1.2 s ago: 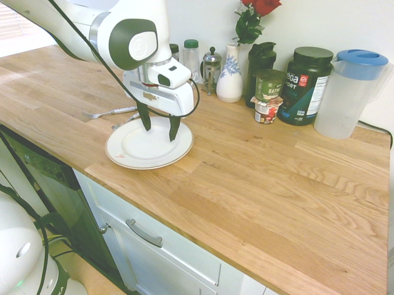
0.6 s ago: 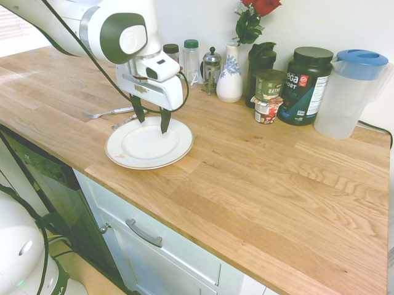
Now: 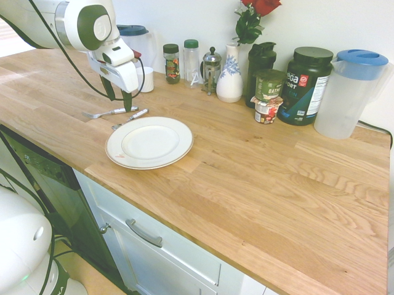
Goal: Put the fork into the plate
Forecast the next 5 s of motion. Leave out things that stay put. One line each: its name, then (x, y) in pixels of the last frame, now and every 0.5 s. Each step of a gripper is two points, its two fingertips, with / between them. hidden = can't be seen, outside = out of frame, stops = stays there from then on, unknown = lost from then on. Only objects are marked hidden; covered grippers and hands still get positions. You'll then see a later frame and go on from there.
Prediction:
silver fork with white handle: (111, 112) (111, 112) (111, 112) (111, 112) (112, 113) (112, 112) (116, 114) (125, 122) (134, 129) (137, 135) (137, 140)
robot gripper: (112, 101)/(128, 112) (110, 103)/(120, 115) (114, 104)/(122, 116) (116, 107)/(121, 115) (118, 110)/(121, 114) (119, 110)/(121, 113) (124, 111)/(125, 114) (134, 118)/(136, 122) (144, 126)/(146, 129) (147, 132)/(149, 135) (148, 137)/(150, 141)

